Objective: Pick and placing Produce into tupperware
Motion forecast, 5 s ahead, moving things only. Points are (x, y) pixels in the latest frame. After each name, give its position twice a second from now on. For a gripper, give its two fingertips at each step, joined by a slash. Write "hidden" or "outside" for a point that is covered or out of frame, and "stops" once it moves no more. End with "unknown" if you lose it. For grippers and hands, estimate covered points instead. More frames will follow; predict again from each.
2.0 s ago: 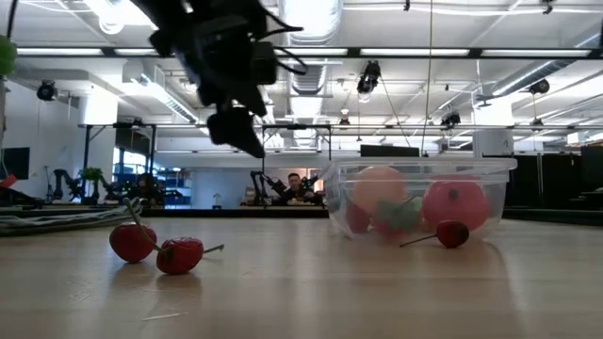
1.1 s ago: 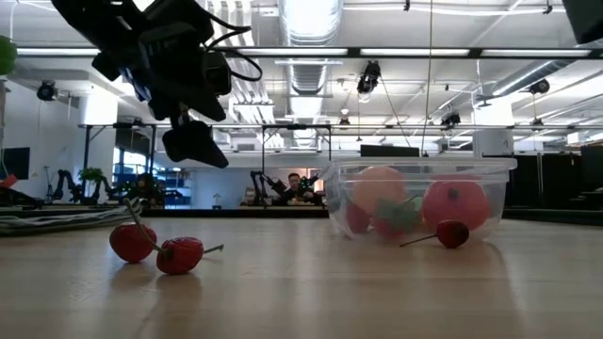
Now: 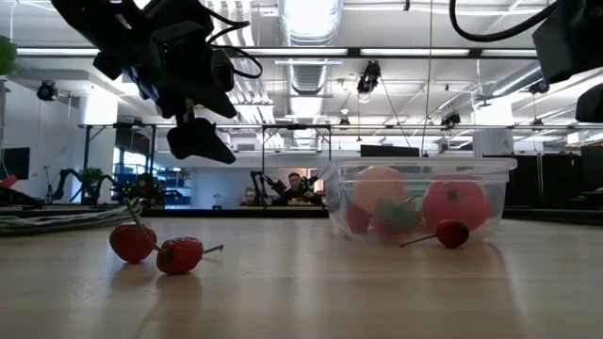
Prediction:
red strawberry: hidden hidden hidden (461, 102) (400, 208) (398, 213) stops
robot's left gripper: (233, 159)/(234, 119) (233, 160)/(233, 119) (233, 160)/(233, 119) (232, 159)/(232, 118) (225, 165)/(226, 123) (200, 152)/(180, 111) (174, 138)/(161, 118) (117, 135)/(63, 106) (166, 106)/(139, 50) (171, 205)/(111, 198) (169, 224)/(121, 225)
robot's right gripper: outside outside outside (440, 93)/(455, 101) (419, 119)/(437, 131) (410, 97)/(430, 112) (416, 106)/(436, 120) (427, 94)/(456, 114) (477, 85)/(495, 105) (497, 73)/(510, 91) (491, 74)/(505, 91)

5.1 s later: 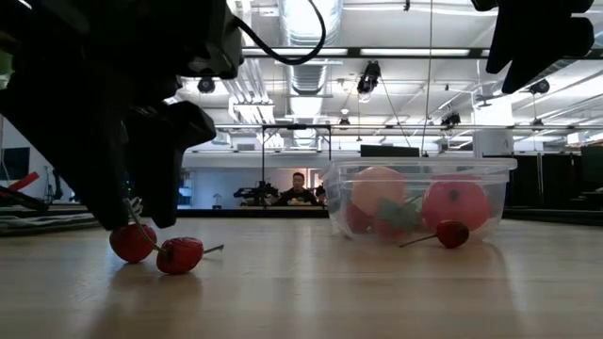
red cherry: (133, 242) (134, 242) (135, 242) (142, 238) (159, 227) (225, 175) hidden hidden hidden hidden hidden
robot's left gripper: (166, 224)/(125, 225) (178, 224)/(152, 226) (164, 238)/(134, 243) (153, 249)/(122, 257) (149, 252)/(130, 257) (219, 197)/(214, 198) (344, 110)/(348, 106) (353, 147)/(371, 132) (284, 138)/(286, 109) (240, 111)/(213, 54) (223, 139)/(212, 83)
robot's right gripper: (490, 74)/(504, 91) (489, 74)/(503, 91) (490, 75)/(502, 91) (490, 76)/(501, 92) (487, 76)/(499, 91) (486, 76)/(498, 91) (477, 33)/(495, 53) (493, 44)/(511, 62) (503, 52)/(519, 69) stops

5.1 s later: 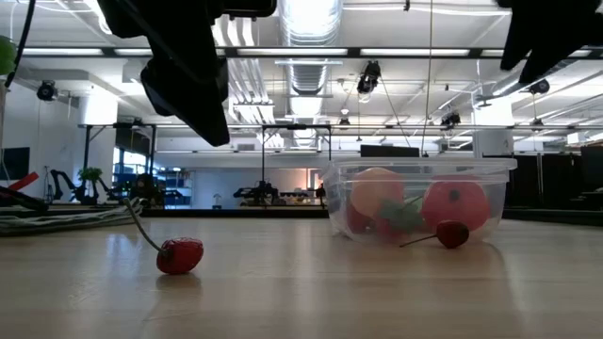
green lime: hidden hidden hidden hidden hidden hidden hidden (422, 129) (424, 176) (422, 192) (421, 194)
robot's left gripper: (223, 139)/(213, 83) (208, 167)/(203, 142) (192, 196)/(187, 175) (185, 210)/(179, 192) (182, 213)/(175, 196) (182, 214)/(175, 198) (186, 213)/(179, 198) (205, 201)/(199, 181) (195, 190)/(194, 152) (190, 152)/(168, 86) (204, 203)/(174, 160)
robot's right gripper: (502, 68)/(519, 81) (439, 124)/(443, 125) (441, 183)/(431, 178) (426, 197)/(416, 191) (427, 208)/(417, 202) (428, 216)/(420, 210) (434, 198)/(429, 194) (437, 118)/(430, 131) (428, 138)/(427, 145) (430, 121)/(434, 137) (445, 66)/(451, 93)

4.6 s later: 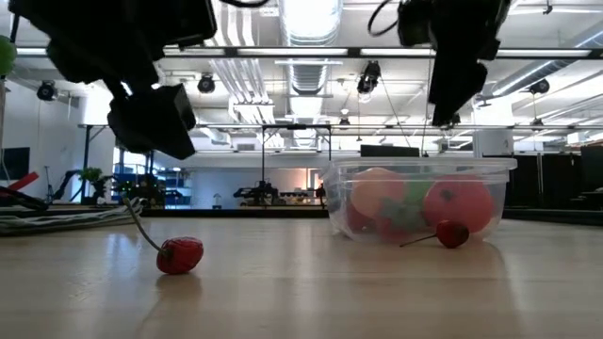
red cherry: (179, 255) (179, 255) (179, 255) (179, 255) (180, 255) (182, 255) (183, 255) (178, 253) (276, 149) hidden hidden
robot's left gripper: (186, 151)/(154, 90) (211, 206)/(184, 168) (219, 225)/(209, 211) (189, 228)/(167, 224) (180, 241)/(155, 246) (200, 236)/(185, 233) (195, 269)/(179, 276) (186, 271)/(181, 273) (279, 132)/(277, 131) (371, 117)/(374, 114) (362, 133)/(379, 118)
robot's right gripper: (433, 108)/(436, 127) (451, 63)/(456, 91) (470, 76)/(470, 97) (469, 83)/(470, 99) (466, 84)/(469, 99) (464, 83)/(470, 100) (464, 83)/(471, 100) (464, 83)/(471, 100) (458, 72)/(471, 88) (468, 44)/(488, 66) (470, 64)/(487, 79)

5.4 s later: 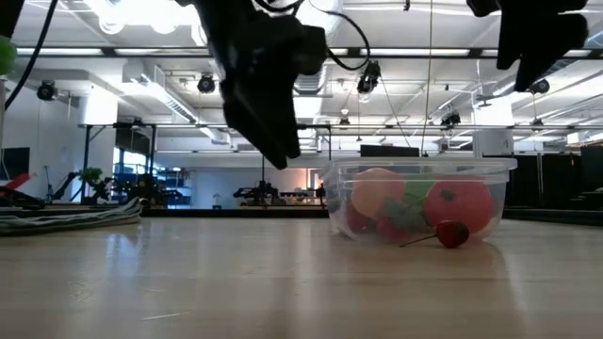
red cherry: (452, 234) (452, 234) (452, 234) (452, 234) (452, 234) (452, 234) (452, 234) (451, 231) (450, 213) (436, 193) (427, 186)
robot's left gripper: (285, 165)/(296, 156) (241, 124)/(247, 128) (172, 136)/(172, 138) (154, 135)/(151, 132) (154, 136)/(151, 134) (160, 131)/(158, 126) (168, 125)/(168, 117) (168, 125)/(168, 117) (173, 121)/(173, 111) (173, 129)/(173, 122) (203, 114)/(199, 103)
robot's right gripper: (500, 70)/(515, 89) (583, 57)/outside (504, 116)/(596, 132) (411, 174)/(487, 177) (417, 211)/(487, 207) (414, 239)/(481, 236) (430, 239)/(472, 237) (436, 238)/(462, 236) (437, 206)/(454, 207) (411, 74)/(427, 79) (377, 91)/(415, 99)

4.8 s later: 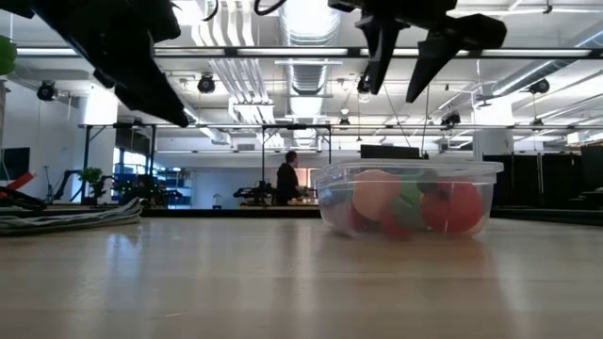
red cherry: (428, 182) (426, 192) (425, 202) (423, 212) stops
robot's left gripper: (188, 124)/(183, 112) (246, 107)/(246, 91) (330, 153)/(341, 147) (346, 181)/(353, 182) (335, 185)/(344, 182) (335, 188)/(345, 183) (339, 191)/(347, 186) (340, 182)/(353, 178) (368, 173)/(383, 155) (364, 152)/(381, 131) (313, 197)/(333, 180)
robot's right gripper: (381, 92)/(410, 99) (415, 57)/(457, 65) (433, 19)/(467, 32) (447, 1)/(477, 18) (447, 18)/(477, 31) (445, 19)/(476, 32) (446, 20)/(475, 32) (446, 20)/(475, 32) (447, 21)/(476, 32) (461, 49)/(493, 57) (463, 91)/(489, 96)

